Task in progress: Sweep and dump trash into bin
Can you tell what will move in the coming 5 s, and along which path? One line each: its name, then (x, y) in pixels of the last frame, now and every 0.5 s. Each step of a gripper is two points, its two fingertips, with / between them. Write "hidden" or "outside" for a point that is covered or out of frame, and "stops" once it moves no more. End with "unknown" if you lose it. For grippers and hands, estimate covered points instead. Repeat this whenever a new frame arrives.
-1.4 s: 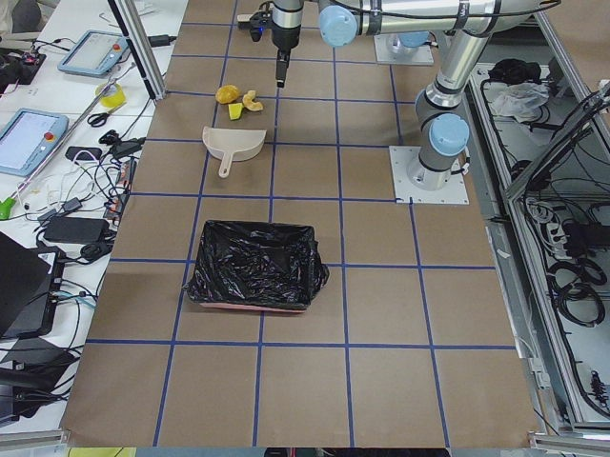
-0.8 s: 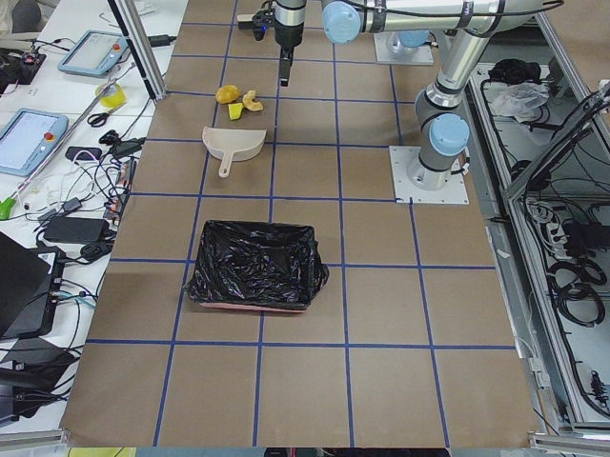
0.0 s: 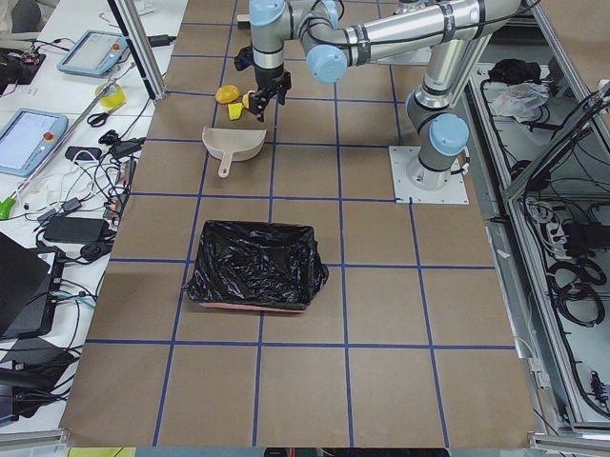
beige hand brush with black bristles: (262, 20) (262, 20) (262, 19) (262, 19) (262, 20) (257, 18) (252, 18) (252, 32) (256, 52) (260, 69) (261, 77)
robot's left gripper: (261, 122)/(280, 106) (238, 144)/(264, 136) (222, 154)/(250, 153) (219, 159)/(246, 159) (214, 161)/(240, 161) (212, 162)/(238, 163) (215, 166)/(241, 166) (220, 167)/(237, 167) (224, 167)/(233, 168) stops
robot's right gripper: outside (281, 10)/outside (288, 19)/(283, 10) (289, 20)/(284, 12) (288, 17)/(286, 13) (285, 8)/(284, 4) (281, 19)/(280, 13) (281, 36)/(281, 30) (286, 58)/(286, 52) (289, 72)/(290, 66) (290, 81)/(290, 75)

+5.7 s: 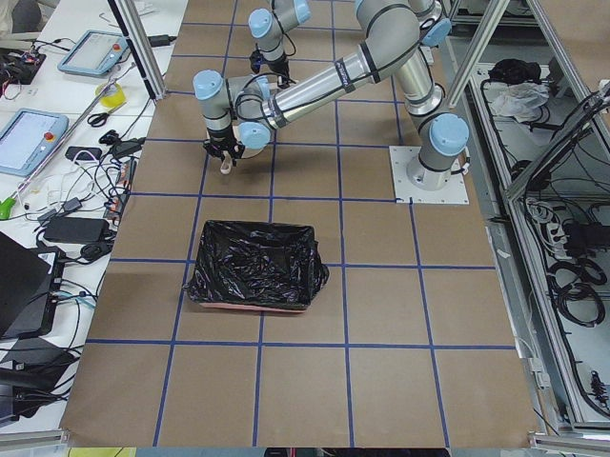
beige hand brush with black bristles: (262, 87) hidden hidden (270, 121) (275, 125) (265, 98) (251, 65) (246, 67) (243, 73) (242, 81) (246, 88)
robot's right gripper: (288, 91)/(288, 86) (289, 101)/(290, 96) (292, 112)/(293, 107) (297, 125)/(297, 119) (299, 132)/(301, 127) (300, 114)/(301, 108) (285, 67)/(285, 61) (268, 59)/(266, 53) (262, 68)/(260, 62) (266, 81)/(264, 75) (271, 91)/(269, 86)

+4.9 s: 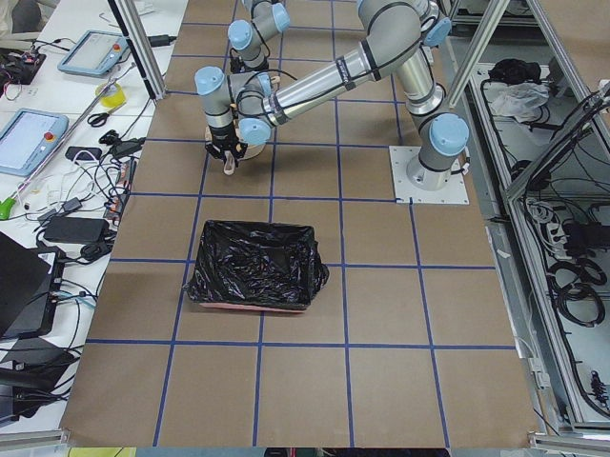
beige dustpan: (235, 145) (235, 145) (235, 145) (235, 145) (235, 144) (234, 144) (232, 145) (229, 147) (240, 175) (257, 210) (268, 238)
beige hand brush with black bristles: (246, 88) hidden hidden hidden hidden hidden (258, 34) (260, 13) (261, 11) (260, 15) (260, 18)
orange oval bread roll: hidden hidden hidden hidden hidden hidden (234, 127) (232, 130) (243, 156) (258, 189) (267, 216)
yellow sponge piece: hidden hidden hidden hidden hidden hidden hidden (234, 142) (243, 170) (255, 207) (263, 237)
curved croissant: hidden hidden hidden hidden hidden hidden (243, 136) (243, 142) (254, 170) (268, 205) (277, 234)
robot's left gripper: (228, 166)/(236, 166) (228, 166)/(237, 166) (228, 166)/(237, 166) (228, 167)/(237, 166) (228, 166)/(237, 166) (228, 166)/(237, 166) (226, 167)/(235, 167) (224, 171)/(234, 171) (228, 203)/(239, 203) (240, 251)/(253, 252) (244, 274)/(257, 276)
robot's right gripper: (270, 88)/(268, 83) (274, 102)/(273, 96) (277, 113)/(276, 107) (281, 125)/(281, 120) (280, 108)/(280, 103) (279, 66)/(279, 62) (287, 26)/(287, 23) (290, 5)/(290, 2) (285, 10)/(286, 7) (284, 15)/(284, 12) (286, 17)/(286, 13)

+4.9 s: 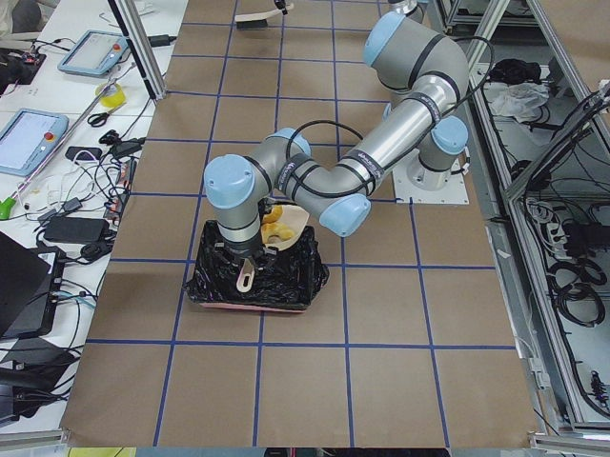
beige dustpan: (269, 235) (265, 244) (261, 253) (258, 261) (260, 263) (263, 265) (265, 266) (268, 266) (271, 266) (272, 265) (272, 261)
orange oval bread roll: (269, 213) (264, 222) (259, 231) (254, 239) (258, 238) (263, 235) (267, 236) (269, 240) (271, 243) stops
yellow sponge piece: (264, 234) (259, 244) (255, 254) (250, 263) (252, 260) (254, 256) (256, 253) (257, 253) (258, 253) (258, 250) (255, 244)
curved croissant: (278, 231) (274, 241) (270, 251) (265, 260) (269, 258) (272, 254) (277, 253) (282, 253) (287, 254) (291, 254) hidden
robot's left gripper: (244, 271)/(257, 272) (243, 276)/(256, 278) (240, 287)/(253, 288) (226, 290)/(240, 292) (227, 291)/(240, 292) (230, 287)/(243, 290) (235, 287)/(248, 289) (240, 285)/(253, 288) (246, 283)/(259, 286) (248, 272)/(261, 275) (245, 266)/(258, 269)
robot's right gripper: (285, 16)/(285, 12) (288, 15)/(288, 11) (289, 15)/(289, 11) (289, 18)/(289, 14) (289, 19)/(289, 15) (290, 18)/(290, 14) (290, 19)/(290, 14) (290, 19)/(290, 11) (287, 14)/(287, 3) outside outside

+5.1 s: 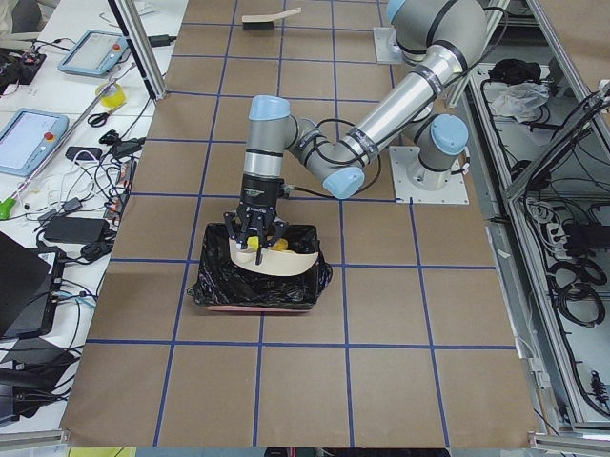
beige dustpan: (272, 260) (272, 258) (272, 256) (271, 253) (271, 250) (271, 248) (264, 230) (257, 213) (250, 195) (233, 165) (225, 139)
yellow sponge piece: (254, 243) (258, 243) (261, 244) (262, 255) (263, 265) (264, 276) stops
robot's left gripper: (243, 263)/(257, 266) (242, 251)/(255, 254) (237, 252)/(251, 255) (240, 251)/(254, 253) (243, 244)/(258, 247) (240, 237)/(254, 240) (228, 247)/(241, 251) (217, 240)/(230, 246) (215, 213)/(228, 217) (211, 184)/(223, 187) (214, 163)/(225, 164)

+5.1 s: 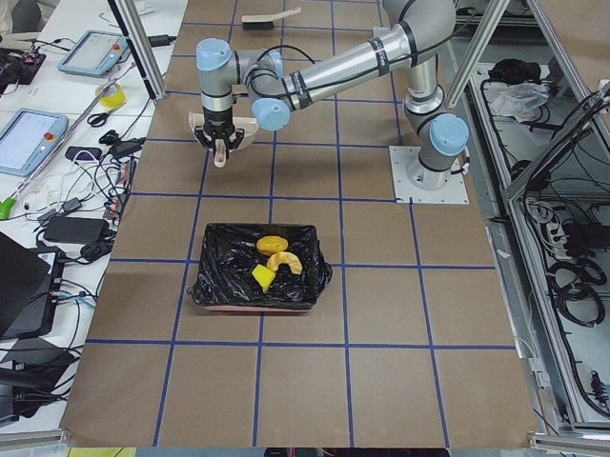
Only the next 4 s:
beige dustpan: (223, 131) (231, 131) (238, 131) (240, 135) (241, 139) stops
robot's left gripper: (217, 157)/(227, 157) (227, 155)/(236, 154) (227, 155)/(236, 155) (227, 159)/(236, 159) (227, 160)/(236, 160) (227, 160)/(236, 160) (219, 147)/(237, 147) (225, 107)/(244, 102) (245, 77)/(264, 64)

